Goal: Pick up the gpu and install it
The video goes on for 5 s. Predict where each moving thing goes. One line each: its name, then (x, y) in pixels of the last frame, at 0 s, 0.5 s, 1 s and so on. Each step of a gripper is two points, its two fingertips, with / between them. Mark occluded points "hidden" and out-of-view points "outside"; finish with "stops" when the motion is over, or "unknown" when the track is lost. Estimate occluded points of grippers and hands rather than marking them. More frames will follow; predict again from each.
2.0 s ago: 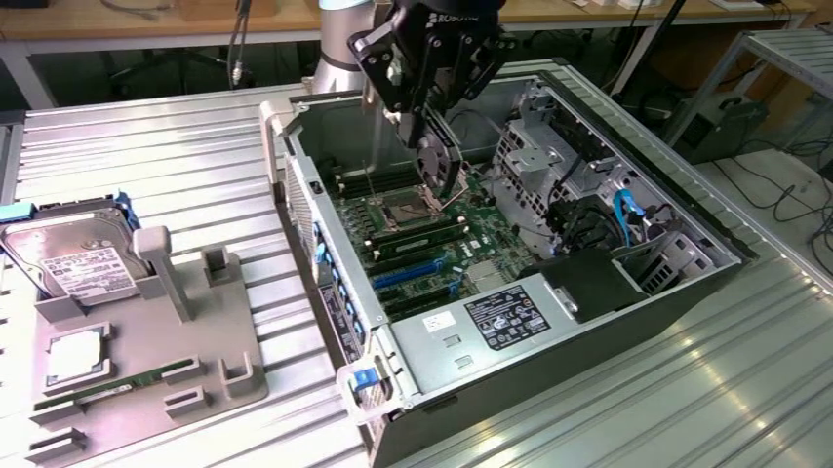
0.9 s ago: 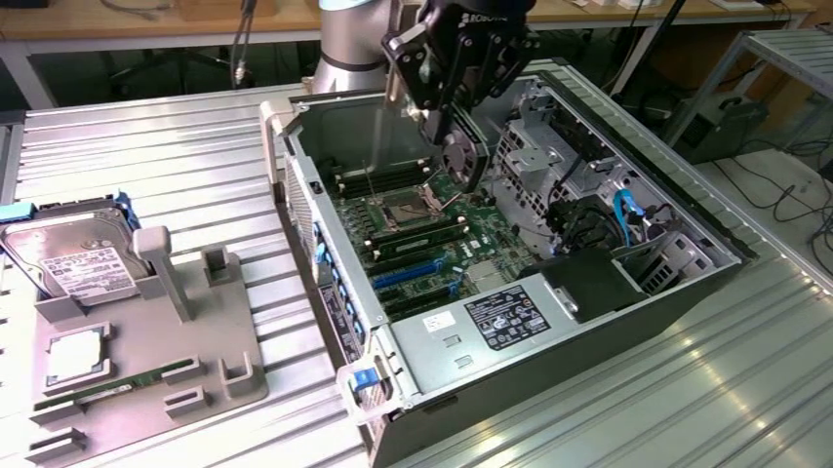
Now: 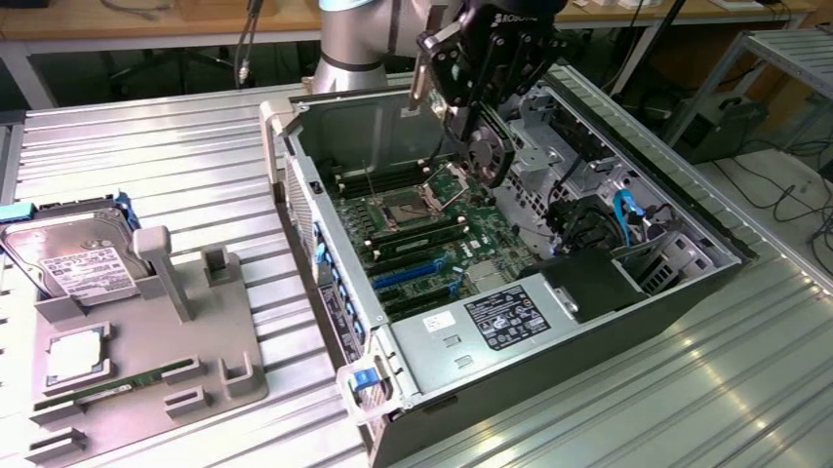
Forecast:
green graphics card with black fan: (469, 116) (486, 114) (500, 112) (504, 111) (507, 110) stops
gripper: (480, 130)/(464, 133) (498, 127)/(483, 130) (516, 125)/(501, 128) (523, 124)/(509, 127) stops

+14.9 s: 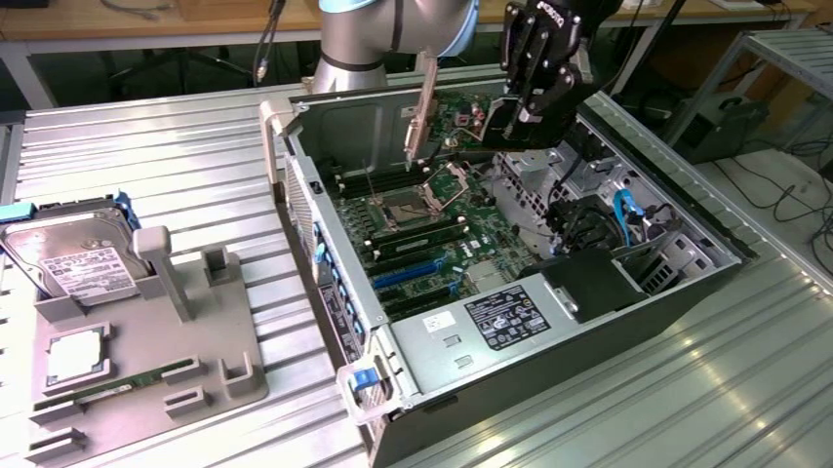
green graphics card with black fan: (497, 121) (498, 123) (499, 124) (500, 128) (501, 131) (499, 137) (497, 142) (495, 147) (492, 153) (489, 160) (487, 166)
gripper: (507, 124)/(514, 135) (507, 124)/(516, 136) (510, 126)/(519, 137) (508, 129)/(518, 140) (506, 132)/(516, 143) (504, 137)/(514, 148) (502, 143)/(511, 154) (501, 146)/(510, 158) (498, 154)/(507, 165) (495, 161)/(504, 172) (494, 166)/(502, 177)

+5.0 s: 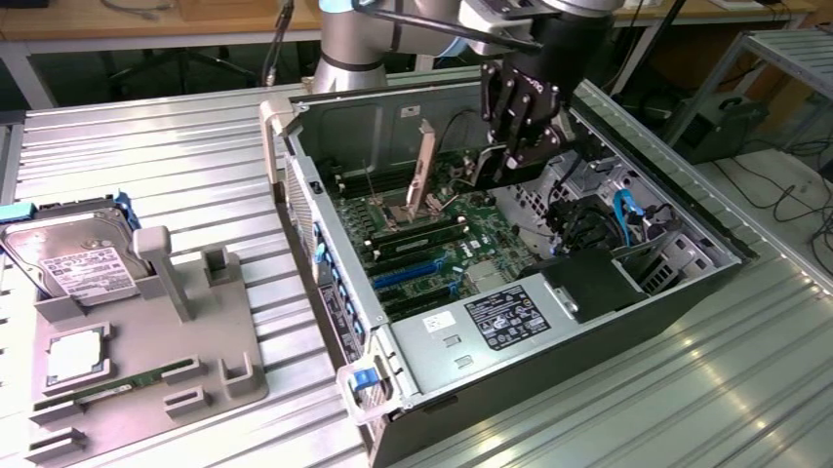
green graphics card with black fan: (487, 166) (484, 175) (481, 182) (478, 189) (476, 192) (474, 195) (471, 199) (467, 203) (463, 206) (460, 210) (456, 213)
gripper: (494, 166)/(502, 177) (491, 173)/(499, 185) (488, 182)/(496, 193) (485, 190)/(493, 201) (484, 194)/(491, 205) (483, 196)/(490, 207) (478, 199)/(486, 210) (475, 201)/(482, 212) (474, 204)/(481, 215) (469, 209)/(476, 220) (461, 213)/(468, 224)

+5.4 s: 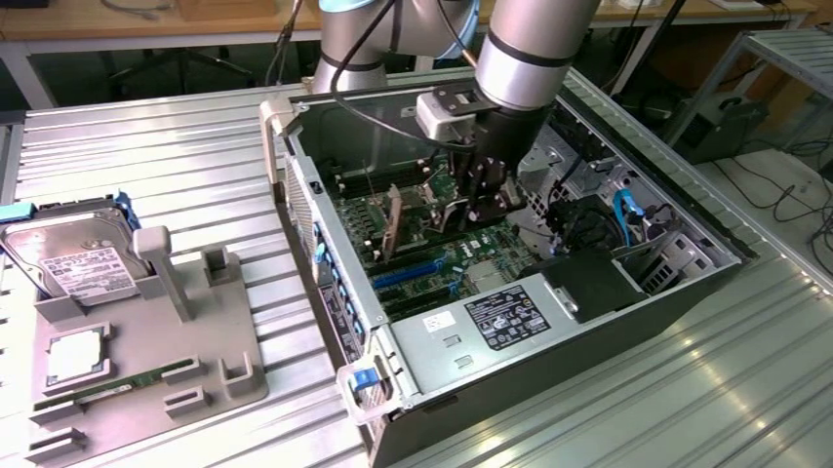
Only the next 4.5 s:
green graphics card with black fan: (453, 216) (449, 219) (446, 221) (444, 224) (442, 225) (439, 227) (436, 230) (431, 234) (427, 238) (423, 241)
gripper: (460, 215)/(467, 226) (455, 219)/(462, 229) (453, 221)/(460, 232) (452, 223)/(458, 234) (451, 223)/(458, 234) (448, 226)/(455, 236) (445, 228)/(452, 239) (439, 231)/(445, 242) (435, 234)/(441, 245) (434, 237)/(440, 248)

